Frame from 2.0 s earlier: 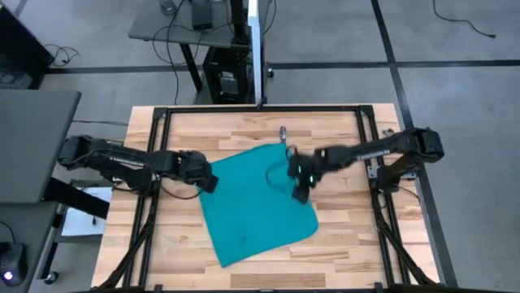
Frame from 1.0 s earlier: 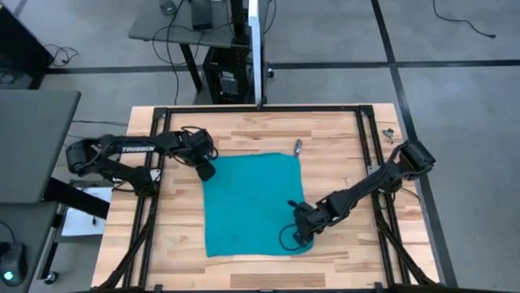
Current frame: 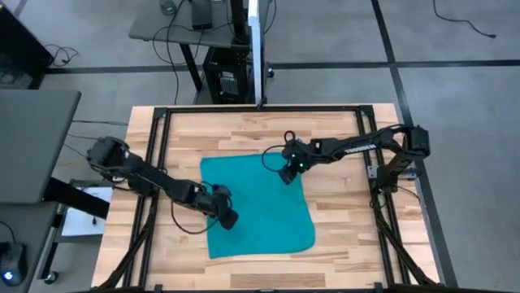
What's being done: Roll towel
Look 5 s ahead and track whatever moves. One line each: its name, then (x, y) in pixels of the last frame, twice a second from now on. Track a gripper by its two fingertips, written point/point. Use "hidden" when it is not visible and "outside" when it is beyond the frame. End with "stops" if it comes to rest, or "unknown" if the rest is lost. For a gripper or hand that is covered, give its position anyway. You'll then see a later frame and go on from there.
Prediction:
robot's left gripper: (231, 215)/(234, 217) (231, 223)/(234, 225) (229, 226)/(231, 229) (236, 205)/(237, 208) (229, 213)/(229, 224) (224, 249)/(227, 260) (218, 263)/(221, 274) (221, 269)/(223, 279) (221, 262)/(223, 272) (223, 256)/(224, 265) (223, 258)/(223, 258)
robot's right gripper: (282, 174)/(287, 169) (285, 177)/(290, 171) (284, 176)/(289, 170) (273, 176)/(275, 169) (297, 229)/(295, 218) (310, 264)/(307, 253) (300, 249)/(298, 240) (299, 246)/(297, 237) (299, 247)/(297, 237) (299, 247)/(297, 238) (300, 247)/(299, 242)

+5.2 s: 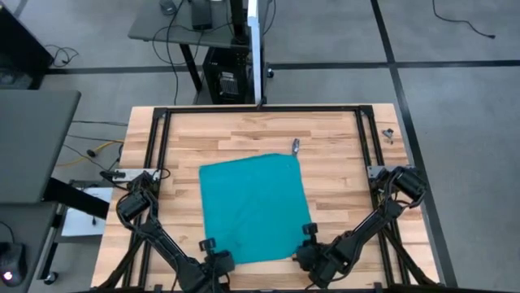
teal towel: (256, 209) (262, 216) (264, 224) (265, 227) (265, 227) (265, 227) (265, 227) (265, 226) (264, 226) (264, 226) (266, 232)
robot's left gripper: (222, 258)/(222, 258) (220, 271)/(220, 271) (221, 278)/(221, 278) (215, 268)/(215, 268) (215, 268)/(215, 268) (217, 266)/(217, 266) (217, 266)/(217, 266) (217, 267)/(217, 267) (217, 267)/(217, 267) (218, 269)/(218, 269) (211, 269)/(211, 269)
robot's right gripper: (301, 248)/(301, 248) (311, 262)/(311, 262) (315, 274)/(315, 274) (313, 274)/(313, 274) (308, 278)/(308, 275) (304, 278)/(302, 267) (300, 282)/(299, 269) (300, 274)/(299, 261) (299, 280)/(297, 267) (292, 273)/(292, 261) (301, 272)/(301, 271)

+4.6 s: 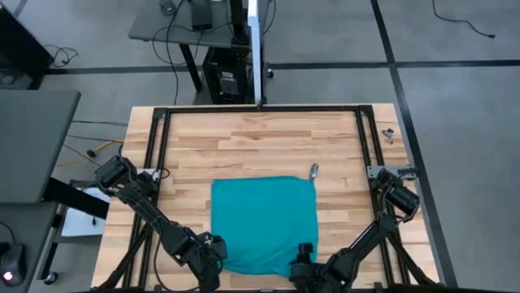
teal towel: (264, 226) (266, 234) (268, 241) stops
robot's left gripper: (217, 269)/(217, 269) (209, 269)/(209, 269) (212, 291)/(212, 291) outside (215, 270)/(215, 270) (220, 259)/(220, 259) (220, 254)/(220, 255) (220, 241)/(221, 246) (226, 254)/(227, 258) (225, 252)/(226, 256) (224, 250)/(225, 255)
robot's right gripper: (293, 273)/(292, 261) (305, 274)/(305, 274) (316, 291)/(316, 291) outside (316, 275)/(316, 275) (313, 264)/(313, 264) (314, 263)/(314, 260) (318, 258)/(319, 250) (309, 271)/(309, 263) (307, 270)/(308, 261) (313, 270)/(313, 269)

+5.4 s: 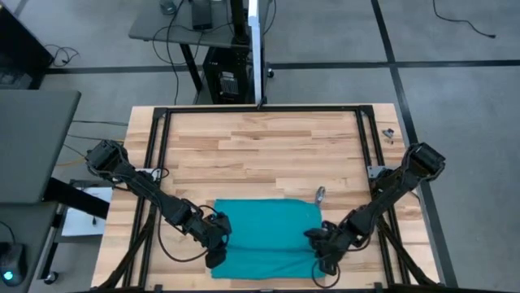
robot's left gripper: (225, 249)/(226, 253) (225, 249)/(226, 254) (226, 249)/(227, 254) (223, 254)/(223, 259) (219, 264)/(218, 270) (227, 282)/(227, 288) (229, 273)/(229, 283) (228, 270)/(228, 281) (228, 268)/(228, 280) (229, 268)/(229, 280) (227, 275)/(227, 276)
robot's right gripper: (316, 257)/(316, 257) (317, 254)/(317, 252) (316, 264)/(318, 252) (305, 273)/(304, 259) (311, 291)/(308, 274) (308, 283)/(308, 267) (306, 284)/(306, 268) (305, 286)/(305, 270) (308, 282)/(307, 267) (311, 285)/(310, 271) (314, 283)/(314, 282)

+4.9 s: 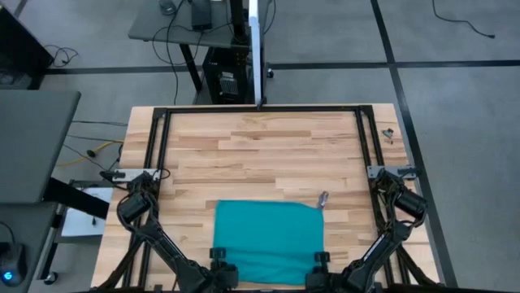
robot's left gripper: (229, 271)/(228, 277) (226, 281)/(226, 281) (223, 276)/(223, 276) (226, 270)/(226, 270) (229, 253)/(229, 253) (230, 247)/(230, 247) (232, 241)/(232, 244) (233, 235)/(233, 242) (236, 243)/(236, 249) (227, 249)/(229, 255) (239, 245)/(240, 251)
robot's right gripper: (313, 284)/(312, 278) (318, 289)/(318, 289) outside (320, 282)/(320, 282) (318, 266)/(318, 266) (316, 260)/(316, 260) (315, 257)/(316, 254) (316, 258)/(318, 251) (312, 270)/(314, 263) (313, 256)/(314, 249) (310, 251)/(311, 245)

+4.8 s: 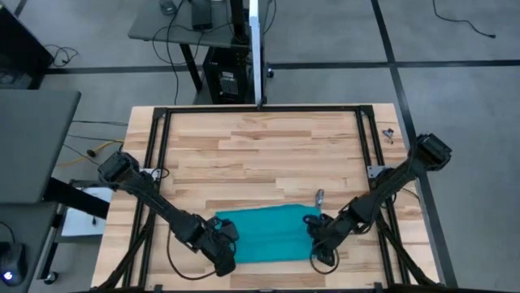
teal towel: (269, 234) (269, 234) (269, 234) (269, 234) (269, 234) (269, 234) (268, 251) (267, 254) (265, 247) stops
robot's left gripper: (230, 248)/(231, 254) (237, 245)/(237, 253) (234, 258)/(234, 267) (236, 261)/(236, 272) (232, 254)/(232, 265) (232, 253)/(232, 264) (226, 271)/(226, 272) (223, 267)/(223, 267) (223, 257)/(224, 257) (223, 251)/(223, 252) (219, 255)/(221, 261)
robot's right gripper: (312, 254)/(312, 247) (312, 256)/(310, 247) (312, 266)/(311, 255) (311, 265)/(310, 254) (310, 260)/(310, 247) (311, 259)/(311, 246) (315, 268)/(315, 267) (316, 267)/(316, 267) (312, 247)/(312, 247) (307, 238)/(307, 237) (307, 240)/(308, 234)

